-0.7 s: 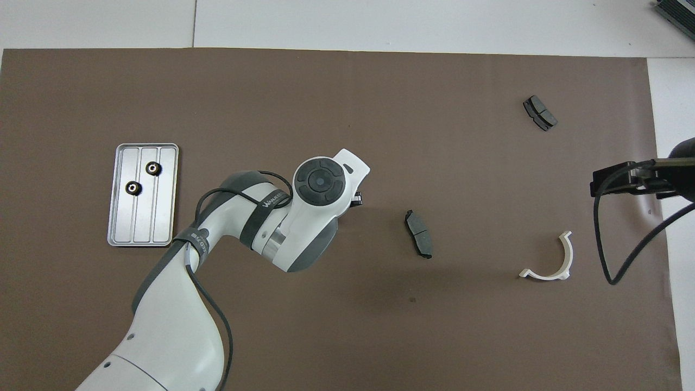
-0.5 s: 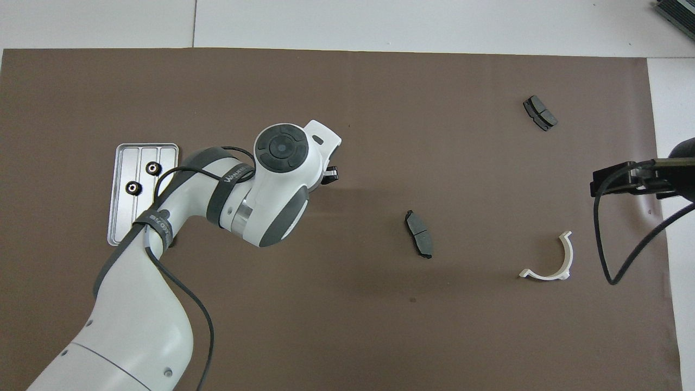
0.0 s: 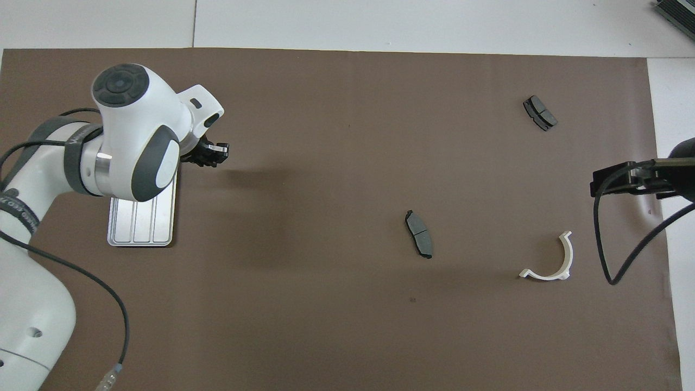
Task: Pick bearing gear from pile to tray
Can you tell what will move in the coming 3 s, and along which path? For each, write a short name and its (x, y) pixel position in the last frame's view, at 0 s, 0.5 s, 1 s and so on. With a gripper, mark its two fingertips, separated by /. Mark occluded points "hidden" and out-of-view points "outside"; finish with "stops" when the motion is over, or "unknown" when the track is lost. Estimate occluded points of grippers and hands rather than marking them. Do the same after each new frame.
small black bearing gear: (223, 154) (155, 178) (149, 200) stops
robot's left gripper: (215, 161)/(204, 160) (148, 180)/(138, 178) (146, 200)/(136, 198) (149, 197)/(123, 190) (117, 181)/(84, 173) (96, 189)/(44, 179) (75, 196)/(9, 185)

